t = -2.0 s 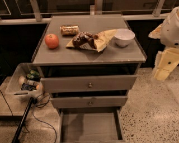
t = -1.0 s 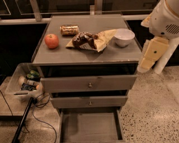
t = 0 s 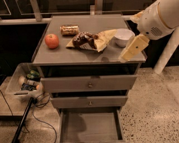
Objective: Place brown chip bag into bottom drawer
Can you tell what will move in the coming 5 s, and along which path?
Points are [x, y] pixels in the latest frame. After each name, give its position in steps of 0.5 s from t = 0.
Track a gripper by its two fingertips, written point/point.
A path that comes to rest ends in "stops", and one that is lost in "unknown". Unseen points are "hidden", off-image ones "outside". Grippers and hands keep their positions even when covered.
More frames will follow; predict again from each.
robot gripper: [122, 60]/[131, 18] [111, 56]/[122, 16] [102, 54]/[110, 16] [99, 55]/[107, 18] [96, 56]/[102, 22] [93, 57]/[100, 23] [92, 57]/[99, 26] [91, 58]/[99, 28] [91, 57]/[98, 30] [92, 51]/[96, 35] [92, 47]/[94, 39]

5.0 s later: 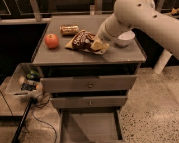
brown chip bag: [89, 42] [89, 42] [93, 46] [98, 53] [103, 60] [108, 70] [108, 78] [100, 86] [89, 101] [89, 108] [89, 112]
robot gripper: [92, 47]/[94, 39] [93, 46]/[94, 40] [97, 46]/[98, 42] [104, 48]/[105, 44] [110, 50]/[111, 46] [117, 60]/[117, 54] [116, 70]/[117, 65] [108, 79]/[108, 73] [95, 94]/[95, 89] [93, 103]/[93, 98] [94, 107]/[94, 103]

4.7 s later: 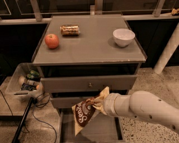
brown chip bag: [89, 110] [90, 113] [90, 116] [90, 118] [91, 120] [92, 123] [92, 126] [92, 128] [92, 127] [91, 125] [91, 122]
robot gripper: [93, 105]/[94, 101] [94, 108]/[94, 104] [94, 111]/[95, 107] [94, 113]/[95, 110] [94, 116]/[95, 113] [95, 119]/[96, 116] [95, 123]/[96, 120] [95, 125]/[96, 122] [95, 124]/[96, 121] [94, 122]/[96, 119] [94, 120]/[95, 117]

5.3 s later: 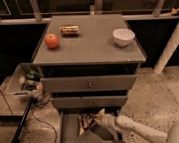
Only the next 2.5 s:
brown chip bag: [90, 121] [89, 123] [89, 124] stops
robot gripper: [94, 119]/[95, 116] [93, 121]/[93, 118] [93, 122]/[93, 119] [92, 123]/[93, 119] [92, 125]/[94, 118] [91, 126]/[95, 117]

